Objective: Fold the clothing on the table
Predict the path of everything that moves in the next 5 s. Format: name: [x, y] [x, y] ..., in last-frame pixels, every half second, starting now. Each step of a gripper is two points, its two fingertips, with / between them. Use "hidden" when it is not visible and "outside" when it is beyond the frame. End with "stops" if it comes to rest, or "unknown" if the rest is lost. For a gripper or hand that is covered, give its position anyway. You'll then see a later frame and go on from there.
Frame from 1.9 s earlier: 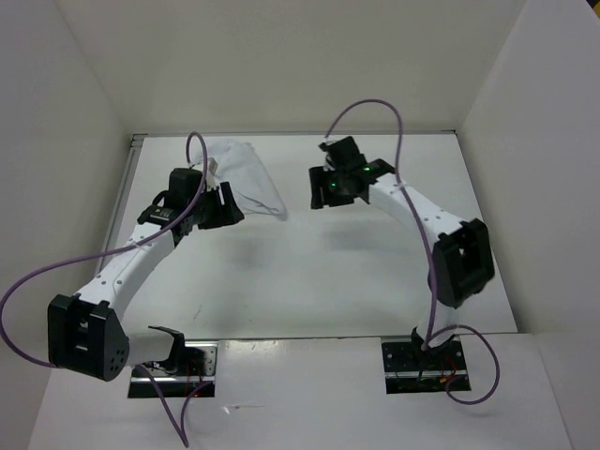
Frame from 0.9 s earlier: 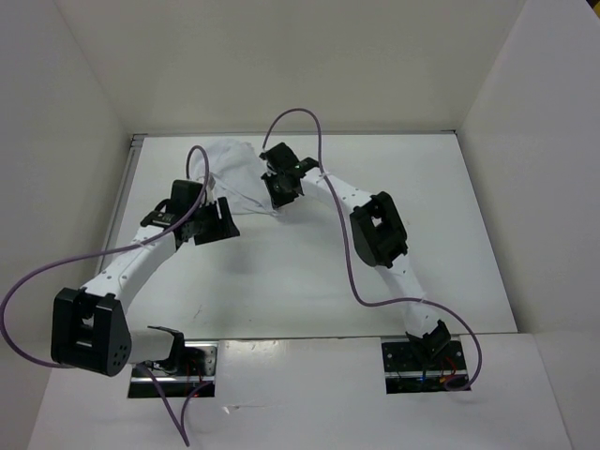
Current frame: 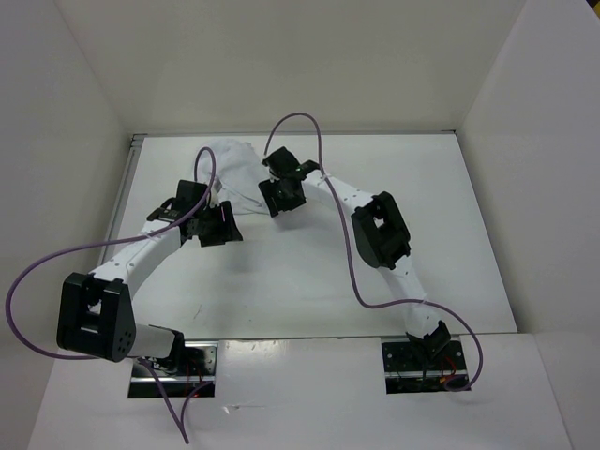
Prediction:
white cloth garment: [239, 180] [255, 192] [283, 214] [287, 217] [287, 217] [304, 229] [340, 239] [362, 246] [362, 246] [362, 246] [342, 238]
robot's left gripper: [226, 241]/[241, 238] [225, 241]/[240, 237] [224, 239]/[240, 235] [226, 234]/[242, 230] [227, 233]/[242, 229] [228, 235]/[243, 231] [230, 238]/[245, 234] [243, 229]/[256, 225] [246, 223]/[260, 219] [245, 229]/[259, 225] [245, 231]/[259, 227]
robot's right gripper: [272, 216]/[288, 210] [287, 219]/[287, 219] [307, 206]/[326, 201] [265, 191]/[282, 186] [266, 199]/[284, 194] [290, 201]/[290, 201] [352, 212]/[373, 210] [335, 189]/[353, 186] [293, 211]/[304, 208] [303, 219]/[312, 216] [311, 224]/[313, 223]

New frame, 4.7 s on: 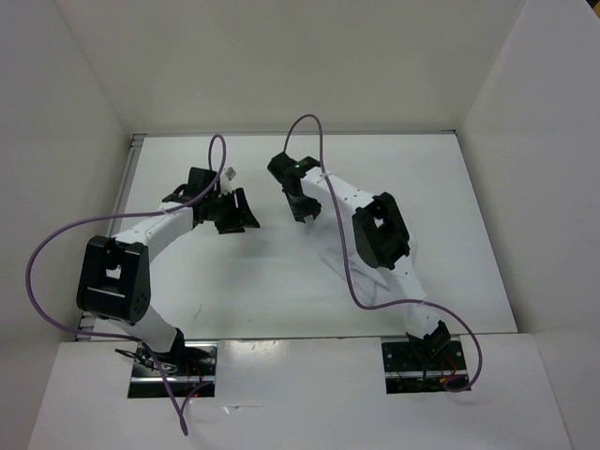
white cloth garment: [362, 246] [330, 233] [299, 220] [275, 214] [294, 251] [295, 254] [295, 254] [295, 253] [292, 242] [296, 237] [301, 238]
robot's left gripper: [245, 230]/[259, 225] [244, 233]/[258, 228] [221, 215]/[234, 209] [210, 215]/[224, 208] [247, 210]/[253, 210] [284, 244]/[296, 247] [286, 261]/[300, 261] [298, 271]/[298, 271] [288, 193]/[288, 193] [261, 185]/[269, 179] [270, 224]/[270, 224]
robot's right gripper: [306, 221]/[313, 218] [313, 223]/[313, 223] [287, 167]/[287, 167] [353, 220]/[353, 220] [364, 249]/[364, 249] [363, 237]/[363, 237] [363, 232]/[363, 232] [362, 233]/[362, 233] [361, 233]/[361, 233] [363, 232]/[364, 232] [357, 207]/[367, 208]

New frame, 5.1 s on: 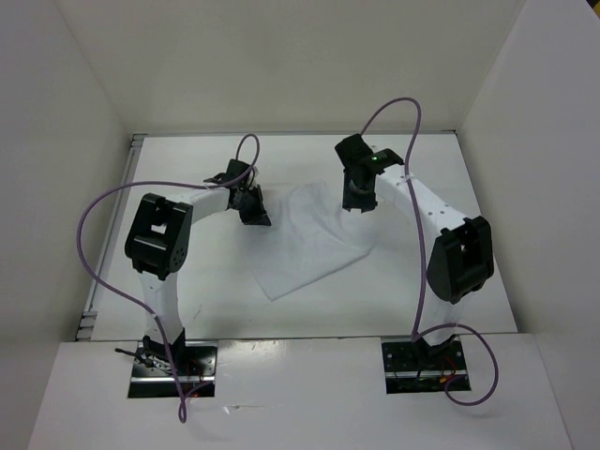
white cloth garment: [302, 238] [311, 273] stops
robot's left gripper: [270, 224]/[270, 224] [274, 284]/[274, 284] [269, 198]/[277, 198] [266, 197]/[274, 200] [275, 207]/[282, 210] [277, 210]/[283, 212] [281, 214]/[284, 215] [282, 216]/[287, 217] stops
robot's right gripper: [352, 209]/[362, 210] [353, 215]/[363, 215] [368, 219]/[377, 220] [374, 226]/[384, 227] [375, 226]/[385, 228] [376, 227]/[386, 229] [377, 227]/[388, 228] [377, 227]/[388, 228] [375, 229]/[386, 230] [369, 227]/[379, 229] [372, 230]/[372, 230]

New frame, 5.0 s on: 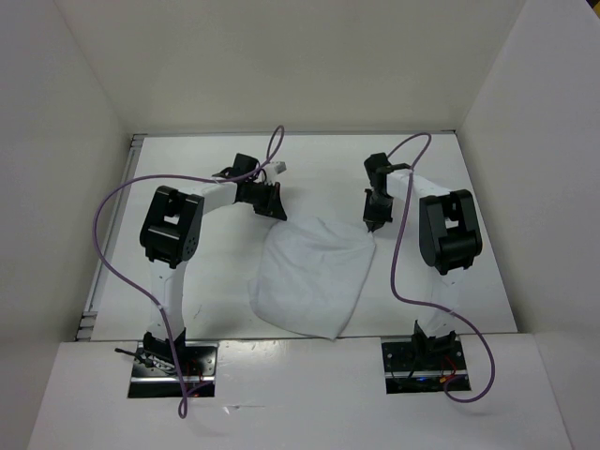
white cloth garment: [311, 272] [315, 240] [314, 173] [314, 145] [309, 233] [310, 249] [328, 239] [330, 241] [331, 241] [331, 239] [329, 237]
robot's left gripper: [285, 218]/[285, 218] [273, 214]/[273, 214] [280, 113]/[280, 113] [262, 141]/[262, 141] [241, 194]/[241, 194] [255, 202]/[255, 202] [252, 188]/[252, 187] [259, 187]/[264, 184] [290, 174]/[296, 173] [301, 169]/[307, 168] [308, 177]/[314, 176]
robot's right gripper: [372, 230]/[372, 230] [377, 224]/[377, 224] [371, 117]/[371, 117] [374, 146]/[374, 146] [389, 182]/[389, 182] [356, 193]/[356, 193] [365, 186]/[365, 186] [378, 204]/[378, 204] [381, 197]/[381, 197] [382, 190]/[382, 190] [382, 190]/[382, 190]

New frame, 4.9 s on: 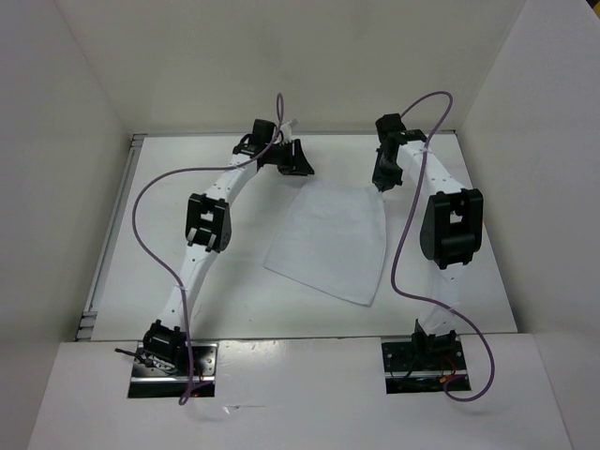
white cloth garment: [331, 239] [321, 227] [312, 215] [303, 207] [298, 217] [293, 227] [290, 239] [287, 249] stops
robot's left gripper: [307, 174]/[314, 173] [312, 181]/[313, 181] [307, 175]/[307, 175] [273, 151]/[273, 151] [266, 170]/[266, 170] [258, 179]/[258, 179] [250, 205]/[250, 205] [242, 217]/[244, 217] [233, 224]/[236, 223] [241, 189]/[241, 189] [244, 196]/[244, 196]
robot's right gripper: [382, 190]/[382, 190] [382, 190]/[382, 190] [382, 191]/[382, 191] [369, 172]/[369, 172] [354, 197]/[354, 197] [346, 219]/[346, 219] [341, 236]/[341, 236] [339, 251]/[342, 251] [345, 244]/[345, 244] [331, 228]/[331, 228] [303, 269]/[303, 269]

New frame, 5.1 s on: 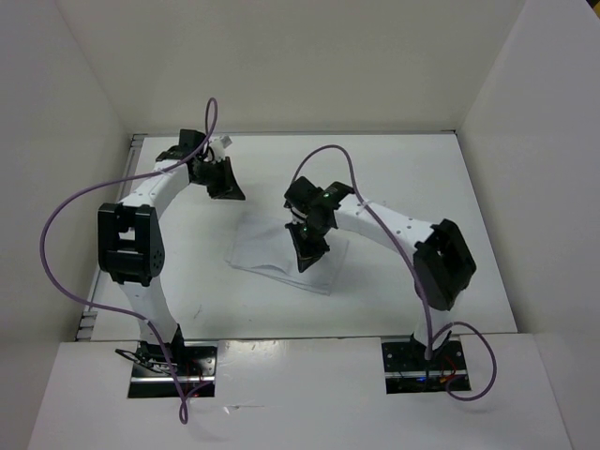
white cloth garment: [286, 252] [286, 252] [288, 254] [293, 247] [297, 239] [302, 231] [303, 239] [303, 246] [301, 250] [299, 253] [305, 249]
robot's left gripper: [245, 197]/[245, 197] [263, 211]/[263, 211] [254, 233]/[254, 233] [260, 234]/[260, 234] [270, 196]/[270, 196] [310, 226]/[310, 226] [306, 253]/[306, 253] [305, 268]/[305, 268] [305, 268]/[305, 268] [304, 259]/[304, 259] [303, 213]/[303, 213]
robot's right gripper: [301, 269]/[301, 269] [304, 251]/[304, 251] [325, 261]/[325, 261] [336, 223]/[336, 223] [354, 203]/[366, 205] [362, 207]/[373, 211] [361, 206]/[371, 210] [357, 219]/[367, 223] [345, 242]/[350, 244] [340, 252]/[340, 252] [352, 241]/[352, 241]

